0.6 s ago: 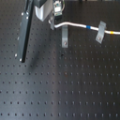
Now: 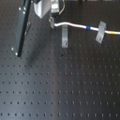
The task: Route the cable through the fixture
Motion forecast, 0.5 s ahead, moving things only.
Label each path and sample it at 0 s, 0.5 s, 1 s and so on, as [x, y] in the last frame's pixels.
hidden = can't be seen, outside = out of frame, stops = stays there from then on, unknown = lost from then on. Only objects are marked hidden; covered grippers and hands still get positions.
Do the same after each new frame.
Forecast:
white cable: [73, 25] [72, 29]

